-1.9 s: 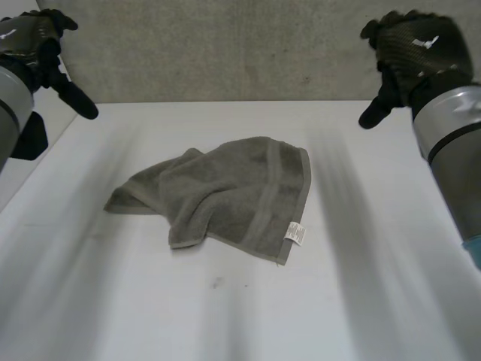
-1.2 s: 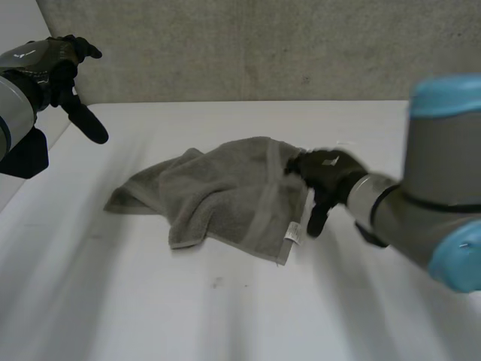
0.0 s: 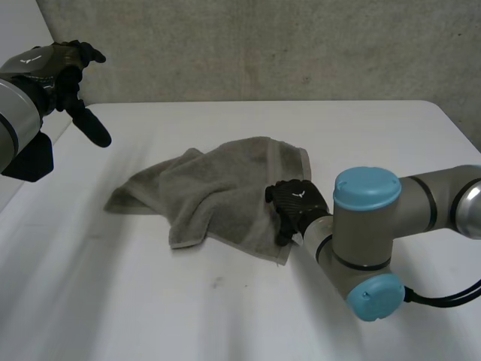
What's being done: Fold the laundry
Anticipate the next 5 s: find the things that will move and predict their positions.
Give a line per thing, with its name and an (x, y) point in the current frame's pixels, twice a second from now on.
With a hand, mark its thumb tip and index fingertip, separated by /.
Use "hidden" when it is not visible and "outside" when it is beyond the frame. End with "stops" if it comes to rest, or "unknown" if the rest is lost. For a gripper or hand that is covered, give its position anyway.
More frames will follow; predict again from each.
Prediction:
gray towel: (225, 193) (225, 193) (224, 192) (223, 190) (225, 192) (227, 194) (227, 198) (224, 205) (225, 210) (232, 218) (239, 227)
left robot hand: (106, 143)/(103, 59) (108, 145)/(106, 63) (111, 147)/(108, 65) (118, 154)/(116, 75) (144, 183)/(145, 121) (171, 211)/(174, 167) (193, 221)/(201, 180) (204, 211)/(216, 168) (206, 227)/(219, 193) (209, 255)/(224, 215) (213, 282)/(229, 236)
right robot hand: (280, 242)/(268, 199) (277, 257)/(264, 211) (276, 256)/(265, 219) (281, 238)/(272, 217) (290, 242)/(277, 210) (298, 247)/(282, 204) (276, 251)/(265, 194) (234, 244)/(232, 190) (249, 235)/(240, 202) (288, 258)/(275, 219) (327, 280)/(311, 236)

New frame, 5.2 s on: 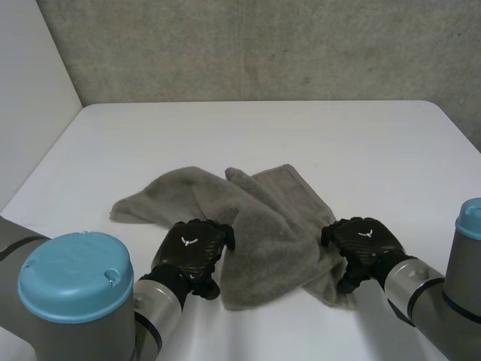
gray towel: (242, 230) (247, 222) (252, 214) (245, 155) (230, 59) (211, 69) (201, 174) (220, 184) (243, 193) (240, 170) (235, 202)
left robot hand: (214, 293)/(232, 245) (229, 303)/(246, 230) (260, 286)/(266, 220) outside outside outside (195, 155)/(212, 120) (198, 141)/(213, 104) (181, 174)/(188, 149) (170, 141)/(177, 109) (184, 171)/(192, 141)
right robot hand: (343, 289)/(325, 243) (337, 226)/(329, 207) (334, 188)/(327, 171) outside outside outside (290, 216)/(276, 161) (271, 211)/(268, 160) (311, 179)/(300, 155) (331, 159)/(315, 130) (319, 191)/(302, 167)

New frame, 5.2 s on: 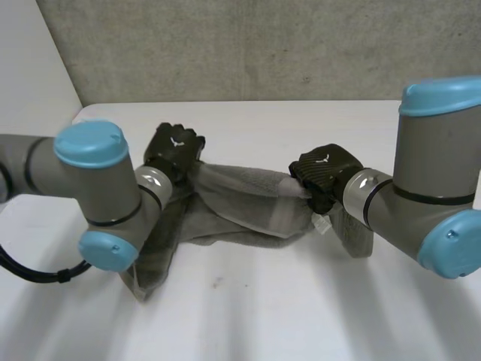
gray towel: (234, 215) (243, 218) (249, 221) (243, 215) (234, 183) (249, 188) (265, 194) (251, 188) (247, 222) (253, 251) (256, 259)
left robot hand: (189, 183)/(198, 154) (171, 208)/(175, 175) (155, 227)/(157, 195) (148, 210)/(153, 196) (143, 159)/(148, 142) (157, 176)/(164, 155) (170, 192)/(180, 167) (183, 143)/(199, 111) (189, 124)/(208, 87) (196, 186)/(212, 146) (209, 277)/(217, 233)
right robot hand: (313, 205)/(297, 182) (331, 208)/(314, 184) (344, 211)/(328, 185) (349, 199)/(334, 175) (367, 150)/(357, 130) (371, 166)/(357, 131) (374, 182)/(357, 132) (340, 237)/(325, 168) (314, 245)/(302, 203) (323, 221)/(315, 203) (338, 217)/(331, 202)

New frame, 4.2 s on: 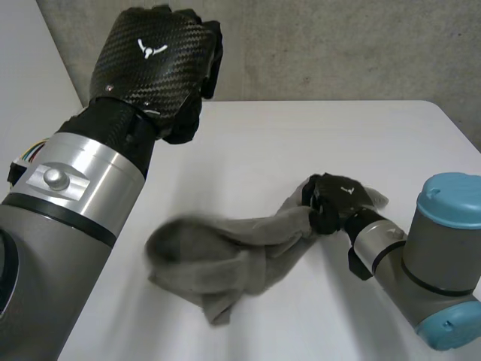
gray towel: (251, 247) (254, 254) (258, 262) (254, 247) (249, 226) (245, 209) (245, 209) (247, 209) (247, 208) (257, 193) (258, 192)
left robot hand: (189, 132)/(208, 93) (202, 222)/(214, 181) (215, 313)/(220, 268) (198, 305)/(205, 255) (175, 273)/(185, 218) (150, 256)/(164, 202) (156, 229)/(165, 196) (158, 235)/(167, 201) (162, 221)/(165, 205) (144, 165)/(149, 150) (151, 165)/(159, 151)
right robot hand: (314, 223)/(305, 204) (329, 220)/(322, 202) (344, 216)/(338, 201) (343, 219)/(335, 203) (338, 224)/(327, 207) (334, 228)/(321, 209) (333, 231)/(320, 213) (334, 227)/(322, 208) (334, 224)/(322, 207) (358, 175)/(347, 160) (373, 152)/(357, 133)

